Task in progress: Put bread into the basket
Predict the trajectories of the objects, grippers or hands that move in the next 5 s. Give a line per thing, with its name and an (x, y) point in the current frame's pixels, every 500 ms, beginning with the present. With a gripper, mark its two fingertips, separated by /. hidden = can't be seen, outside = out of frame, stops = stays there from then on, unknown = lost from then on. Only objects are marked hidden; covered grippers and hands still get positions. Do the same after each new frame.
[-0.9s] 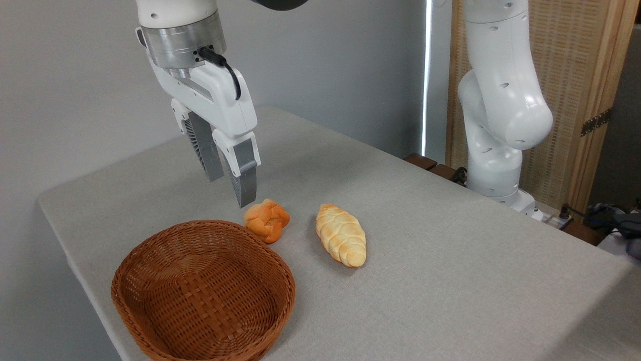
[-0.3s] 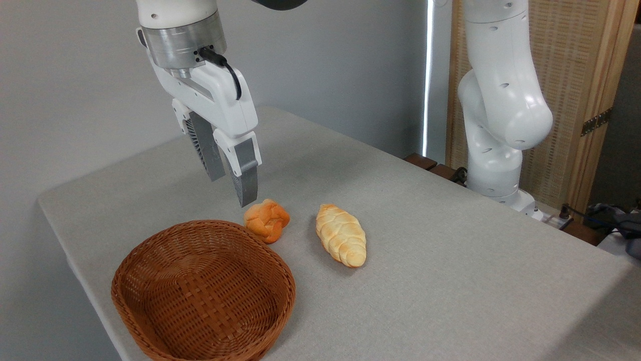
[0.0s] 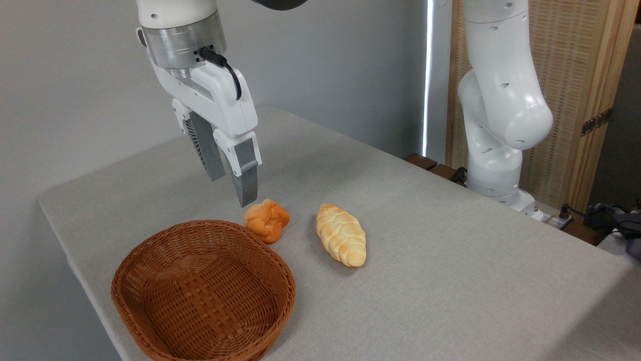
robot gripper: (248, 204)/(217, 178) (248, 204)/(217, 178) (254, 209)/(220, 183) (255, 207)/(220, 179) (255, 204)/(222, 174) (265, 209)/(238, 182) (275, 214)/(254, 189) (278, 217)/(261, 195) (275, 219)/(261, 200) (273, 219)/(262, 204) (265, 208)/(258, 199)

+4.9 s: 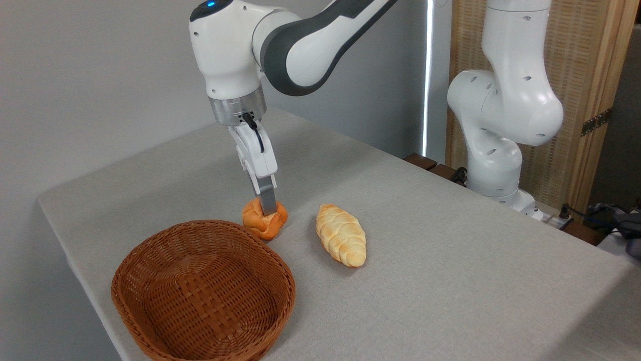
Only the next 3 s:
orange knotted bread roll: (264, 218) (237, 187) (199, 209) (223, 265) (237, 282) stops
robot gripper: (270, 215)/(263, 206) (245, 182)/(237, 171) (209, 205)/(199, 190) (211, 235)/(196, 214) (210, 235)/(195, 213) (213, 234)/(190, 208) (223, 229)/(198, 203)

